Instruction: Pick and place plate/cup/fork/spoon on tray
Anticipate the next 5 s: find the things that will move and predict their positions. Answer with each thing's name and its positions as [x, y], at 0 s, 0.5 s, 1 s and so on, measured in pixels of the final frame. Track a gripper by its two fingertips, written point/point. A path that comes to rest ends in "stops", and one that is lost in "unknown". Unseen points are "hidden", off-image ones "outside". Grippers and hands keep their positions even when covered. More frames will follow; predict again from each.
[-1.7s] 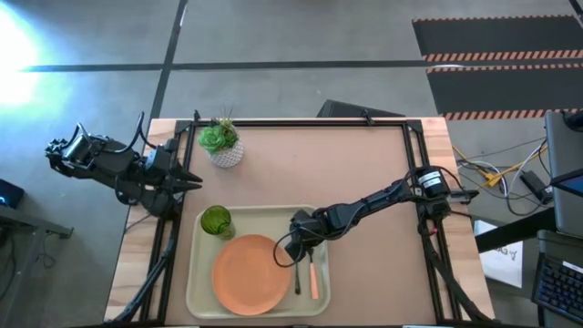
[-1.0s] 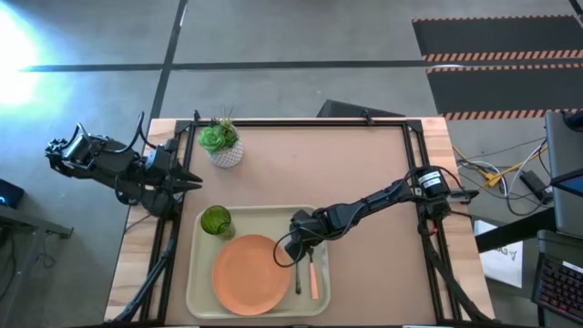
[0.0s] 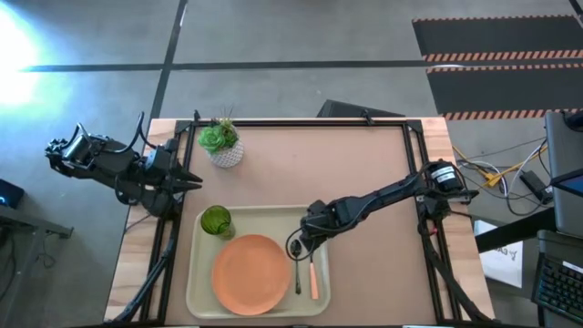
pale green tray: [259, 261] [259, 261] [259, 261] [269, 260] [282, 259] [290, 257] stops
orange plate: [251, 274] [251, 274] [252, 274] [261, 273] [274, 271] [281, 269] stops
green cup: [218, 222] [218, 222] [218, 222] [227, 222] [240, 220] [246, 219] stops
black spoon: [297, 266] [297, 266] [298, 266] [306, 264] [319, 261] [326, 259] stops
fork with orange handle: [312, 269] [312, 269] [313, 269] [322, 267] [334, 265] [341, 262] stops
robot's left gripper: [206, 183]/[206, 186] [206, 183]/[206, 186] [206, 183]/[206, 186] [206, 183]/[206, 186] [206, 183]/[206, 186] [206, 183]/[206, 186] [207, 184]/[207, 188] [207, 217]/[208, 219] [222, 238]/[222, 238] [211, 234]/[211, 234] [217, 237]/[217, 237]
robot's right gripper: [315, 235]/[320, 231] [321, 233]/[326, 230] [320, 232]/[325, 229] [329, 231]/[335, 227] [344, 227]/[349, 224] [344, 223]/[349, 220] [329, 199]/[334, 195] [336, 170]/[340, 166] [342, 171]/[343, 168] [344, 170]/[346, 168] [354, 160]/[356, 158]

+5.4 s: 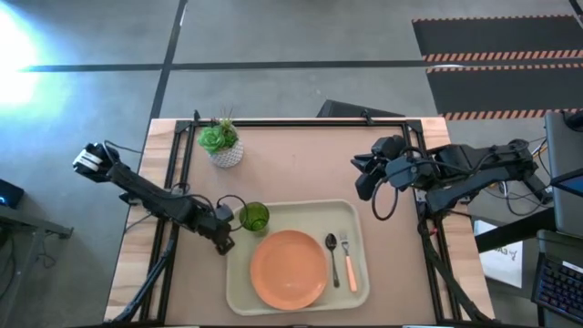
pale green tray: [298, 257] [300, 257] [302, 257] [302, 257] [302, 257] [302, 257] [305, 245] [308, 236] [311, 230] stops
orange plate: [289, 270] [291, 270] [293, 270] [293, 270] [293, 270] [293, 270] [298, 257] [301, 247] [303, 240] stops
green cup: [254, 219] [257, 218] [261, 218] [261, 218] [261, 218] [261, 218] [263, 207] [266, 199] [269, 193] stops
black spoon: [333, 259] [336, 259] [338, 260] [338, 260] [338, 260] [338, 260] [341, 246] [343, 236] [345, 229] stops
fork with orange handle: [349, 262] [351, 263] [353, 263] [353, 263] [353, 263] [353, 263] [355, 249] [357, 238] [359, 230] stops
robot's left gripper: [229, 237]/[229, 237] [233, 234]/[233, 234] [231, 209]/[231, 209] [228, 189]/[228, 189] [231, 195]/[231, 195] [230, 195]/[230, 195] [231, 195]/[231, 195] [231, 195]/[231, 195] [231, 201]/[231, 201] [248, 210]/[248, 210] [247, 207]/[247, 207]
robot's right gripper: [354, 161]/[356, 158] [353, 166]/[355, 163] [341, 200]/[342, 198] [333, 221]/[333, 221] [323, 213]/[323, 213] [318, 214]/[318, 214] [319, 195]/[319, 195] [322, 179]/[322, 179] [313, 175]/[313, 175] [316, 171]/[316, 171] [321, 177]/[321, 177]

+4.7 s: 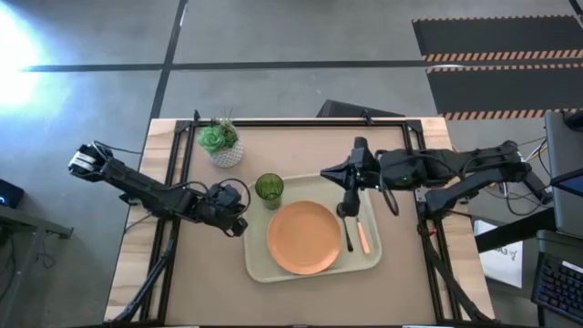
robot's left gripper: [248, 208]/[248, 208] [247, 207]/[247, 207] [247, 208]/[247, 208] [243, 199]/[243, 199] [244, 193]/[244, 193] [239, 176]/[239, 176] [234, 179]/[234, 179] [230, 182]/[230, 182] [218, 185]/[218, 185] [198, 202]/[198, 202] [194, 201]/[194, 201]
robot's right gripper: [325, 171]/[325, 171] [317, 180]/[317, 180] [316, 180]/[316, 180] [316, 180]/[316, 180] [317, 180]/[317, 180] [319, 178]/[319, 178] [328, 173]/[328, 173] [331, 183]/[331, 183] [352, 179]/[352, 179] [381, 217]/[381, 217] [404, 210]/[403, 210]

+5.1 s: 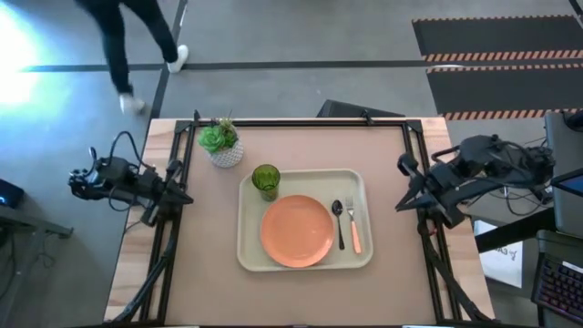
robot's left gripper: [195, 202]/[195, 202] [207, 207]/[207, 207] [212, 209]/[212, 209] [218, 198]/[218, 198] [227, 199]/[227, 199] [227, 201]/[227, 201] [228, 203]/[228, 203] [230, 206]/[230, 206] stops
robot's right gripper: [402, 208]/[402, 208] [395, 217]/[395, 216] [389, 222]/[389, 222] [381, 229]/[381, 229] [370, 205]/[370, 205] [368, 209]/[368, 209] [368, 208]/[368, 208] [369, 206]/[369, 206] [370, 207]/[370, 207] [367, 191]/[367, 191] [366, 192]/[366, 192]

